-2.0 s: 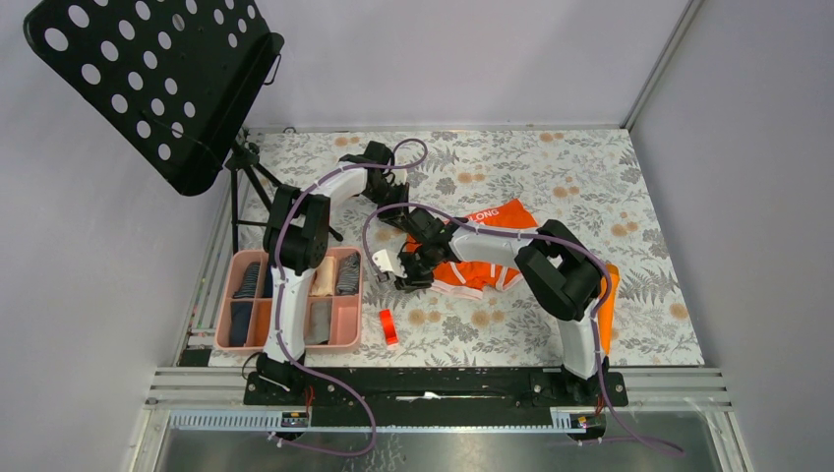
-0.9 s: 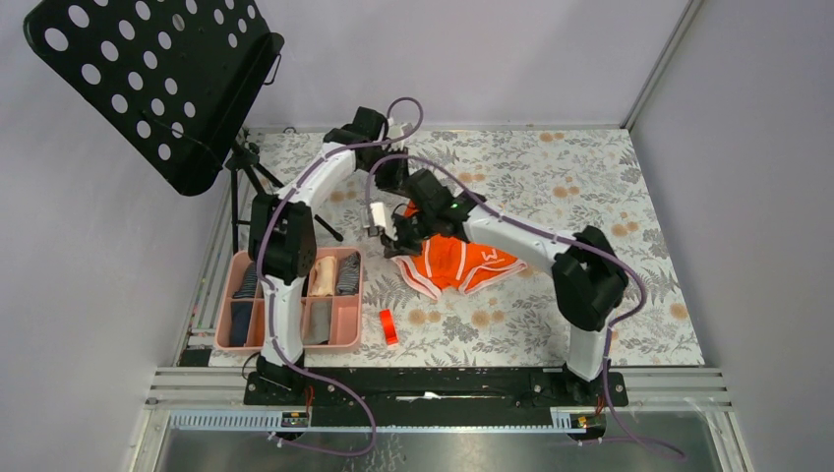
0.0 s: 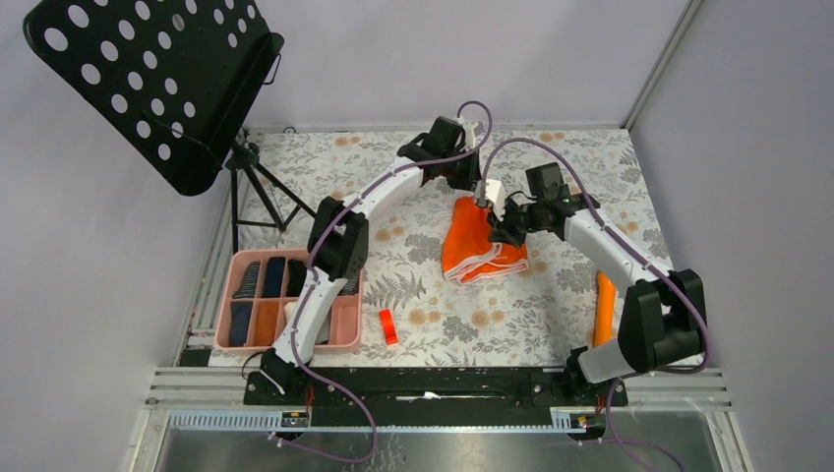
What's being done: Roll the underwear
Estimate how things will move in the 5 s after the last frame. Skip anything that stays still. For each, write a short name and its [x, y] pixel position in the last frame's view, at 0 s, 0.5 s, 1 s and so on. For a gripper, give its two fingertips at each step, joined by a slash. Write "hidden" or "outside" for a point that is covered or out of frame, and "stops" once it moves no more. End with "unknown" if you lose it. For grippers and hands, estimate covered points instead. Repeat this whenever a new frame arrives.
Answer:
orange underwear with white trim: [483, 243] [490, 240] [494, 239] [496, 238] [496, 240] [498, 240] [500, 239] [501, 239] [501, 239] [499, 239] [490, 241]
robot's left gripper: [483, 189]/[484, 189] [496, 185]/[497, 185] [499, 182]/[499, 183] [501, 180]/[502, 180] [506, 193]/[506, 193] [514, 199]/[515, 199] [517, 203]/[517, 203] [498, 197]/[517, 202] [479, 197]/[488, 200] [471, 253]/[477, 256] [454, 252]/[459, 257]
robot's right gripper: [488, 239]/[488, 239] [493, 236]/[493, 236] [501, 233]/[501, 233] [503, 226]/[503, 226] [515, 244]/[515, 244] [518, 256]/[518, 256] [526, 260]/[527, 259] [522, 241]/[533, 233] [529, 224]/[534, 224] [523, 230]/[524, 231] [508, 254]/[509, 255]

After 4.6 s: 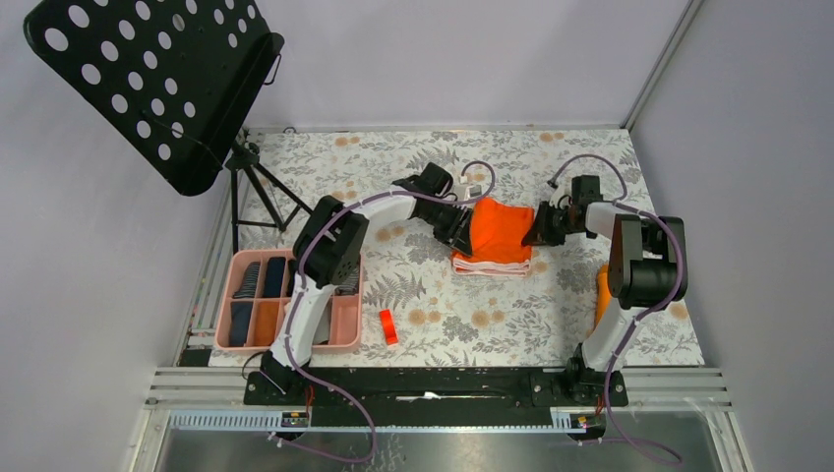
orange underwear with white trim: [496, 239] [487, 242] [478, 246] [476, 248] [473, 250] [474, 251] [476, 253] [478, 255] [479, 259] stops
robot's left gripper: [465, 252]/[471, 254] [443, 242]/[448, 251] [446, 232]/[450, 239] [435, 245]/[439, 251] [438, 227]/[440, 238] [454, 268]/[456, 275] [450, 281]/[452, 286] [432, 274]/[432, 283] [442, 267]/[442, 276] [444, 280]/[446, 284] [447, 283]/[449, 285]
robot's right gripper: [522, 242]/[523, 242] [504, 253]/[505, 254] [500, 227]/[502, 228] [506, 244]/[507, 245] [492, 220]/[496, 221] [487, 216]/[489, 216] [489, 222]/[492, 223] [504, 241]/[509, 243] [500, 238]/[500, 238] [500, 274]/[500, 274] [508, 299]/[508, 299]

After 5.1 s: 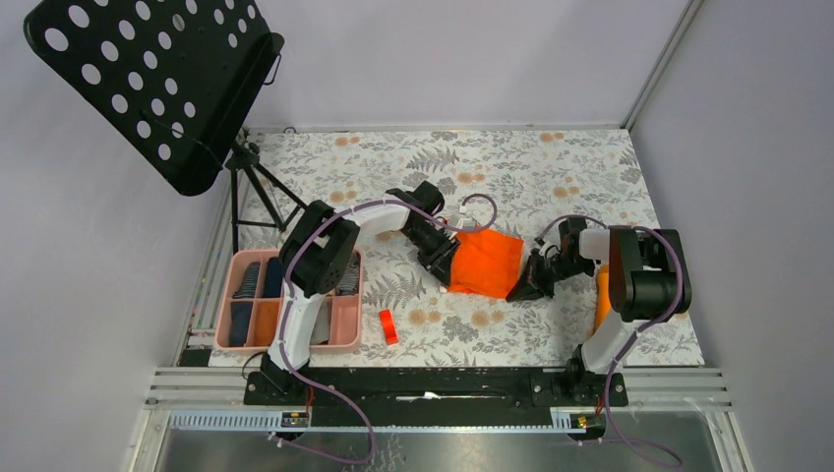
orange underwear with white trim: [483, 263] [479, 259] [474, 254] [474, 256] stops
robot's left gripper: [447, 283]/[450, 285] [450, 244]/[452, 249] [441, 213]/[444, 215] [435, 227]/[439, 229] [428, 227]/[434, 231] [423, 208]/[441, 224] [407, 229]/[432, 240] stops
robot's right gripper: [508, 298]/[508, 298] [513, 255]/[513, 255] [513, 222]/[513, 222] [508, 237]/[508, 237] [505, 239]/[505, 239] [509, 249]/[512, 239] [508, 289]/[507, 284] [507, 291]/[504, 282] [508, 294]/[504, 281] [507, 296]/[504, 281] [503, 290]/[501, 275]

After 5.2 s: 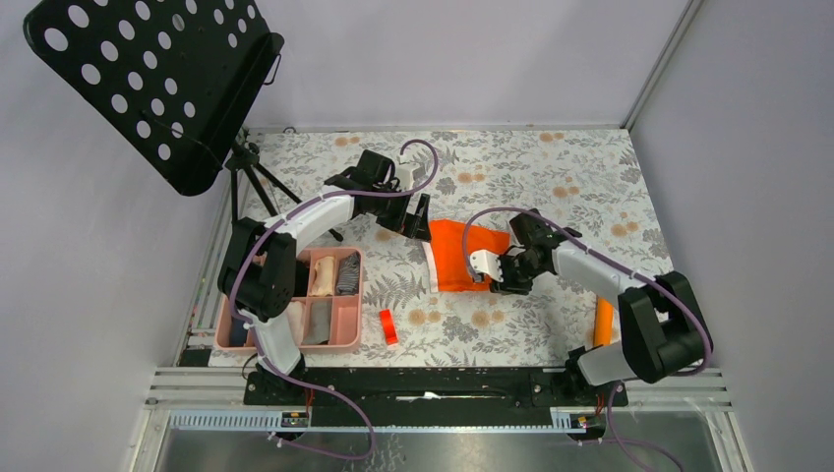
orange underwear with white trim: [468, 257] [468, 257] [468, 257] [468, 257] [468, 256] [470, 255] [474, 254] [477, 256] [485, 254] [489, 246] [491, 239]
robot's left gripper: [406, 228]/[430, 238] [405, 228]/[427, 240] [395, 251]/[405, 276] [425, 274]/[425, 297] [439, 279]/[436, 296] [438, 279]/[437, 282] [439, 272]/[438, 273] [443, 267]/[443, 268] [455, 238]/[455, 240] [468, 219]/[468, 221] [470, 210]/[470, 211]
robot's right gripper: [502, 294]/[500, 283] [500, 287]/[500, 285] [497, 285]/[497, 285] [497, 284]/[497, 284] [497, 284]/[497, 284] [497, 284]/[497, 284] [501, 290]/[501, 290] [504, 289]/[504, 289] [510, 271]/[510, 271] [518, 259]/[518, 259] [520, 245]/[520, 245]

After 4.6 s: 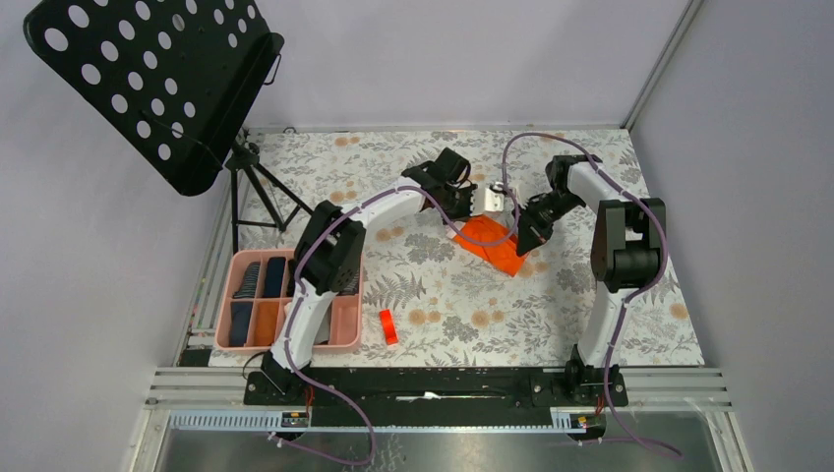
orange underwear with white trim: [490, 244] [492, 238] [493, 232] [495, 226] [490, 227] [473, 239] [469, 248] stops
robot's left gripper: [467, 218]/[467, 219] [472, 209]/[472, 210] [474, 200]/[475, 202] [474, 200]/[475, 202] [473, 199]/[474, 203] [445, 154]/[459, 176] [445, 235]/[450, 256] [469, 266]/[471, 285] [471, 269]/[474, 286] [471, 257]/[476, 272] [443, 229]/[450, 242]
robot's right gripper: [518, 254]/[518, 254] [521, 244]/[521, 244] [520, 236]/[523, 235] [520, 227]/[528, 221] [518, 231]/[527, 225] [494, 265]/[497, 265] [507, 244]/[515, 244] [520, 239]/[527, 233] [521, 247]/[530, 240] [513, 281]/[518, 265] [484, 297]/[479, 275]

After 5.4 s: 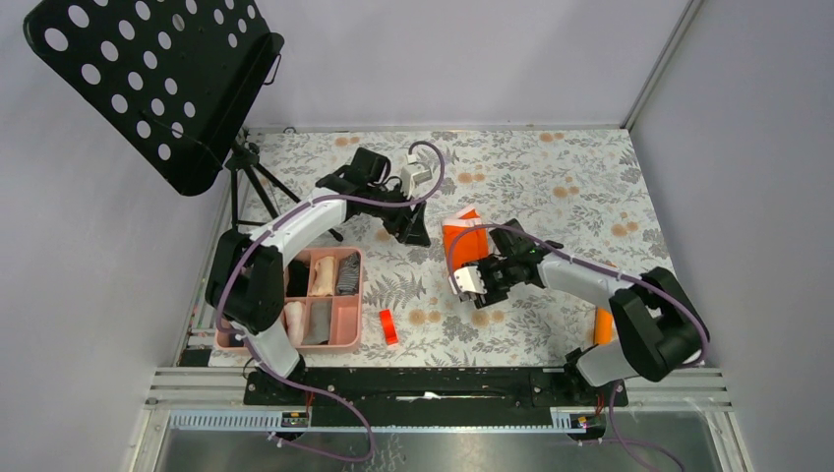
robot's left gripper: [420, 231]/[431, 243] [412, 237]/[422, 251] [427, 262]/[427, 290] [450, 264]/[443, 291] [460, 266]/[454, 289] [460, 259]/[456, 284] [462, 274]/[461, 277] [464, 263]/[464, 265] [459, 275]/[459, 276] [458, 276]/[458, 277] [455, 269]/[456, 270]
robot's right gripper: [478, 298]/[471, 278] [472, 282]/[469, 276] [464, 281]/[464, 279] [466, 277]/[466, 277] [465, 278]/[465, 277] [466, 277]/[466, 276] [466, 276]/[467, 276] [491, 238]/[494, 234] [490, 233]/[495, 230] [458, 246]/[461, 246] [459, 236]/[465, 238]

